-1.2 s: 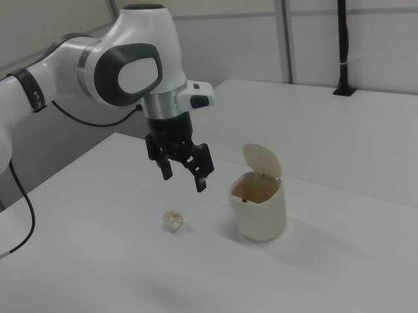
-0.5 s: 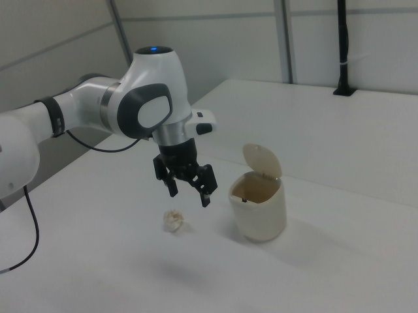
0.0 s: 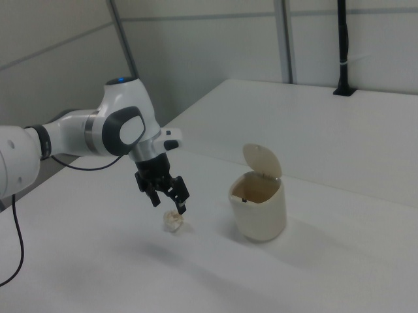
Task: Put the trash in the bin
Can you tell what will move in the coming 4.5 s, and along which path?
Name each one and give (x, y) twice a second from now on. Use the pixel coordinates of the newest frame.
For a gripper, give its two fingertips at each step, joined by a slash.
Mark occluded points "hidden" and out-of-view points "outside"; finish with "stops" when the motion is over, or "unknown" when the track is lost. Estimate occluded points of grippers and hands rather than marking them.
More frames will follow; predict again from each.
crumpled white paper ball: (173, 220) (181, 215) (189, 210) (191, 208) (190, 207) (189, 205) (193, 193) (207, 162) hidden hidden
gripper: (183, 213)/(159, 206) (185, 227)/(165, 221) (180, 220)/(161, 214) (187, 209)/(169, 201) (193, 206)/(175, 198) (204, 215)/(188, 209) (201, 195)/(193, 192) (218, 167)/(211, 163) (267, 187)/(259, 182) (264, 185)/(252, 176)

